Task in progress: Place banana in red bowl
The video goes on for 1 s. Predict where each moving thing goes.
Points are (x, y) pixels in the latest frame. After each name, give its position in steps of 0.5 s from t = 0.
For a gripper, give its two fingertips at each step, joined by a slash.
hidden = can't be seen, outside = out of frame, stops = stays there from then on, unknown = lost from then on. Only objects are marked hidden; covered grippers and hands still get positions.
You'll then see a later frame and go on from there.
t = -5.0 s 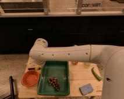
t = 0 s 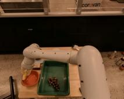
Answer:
yellow banana: (25, 74) (29, 75) (32, 77)
robot's right gripper: (25, 74)/(22, 73) (33, 76)/(21, 72) (34, 76)/(20, 72)

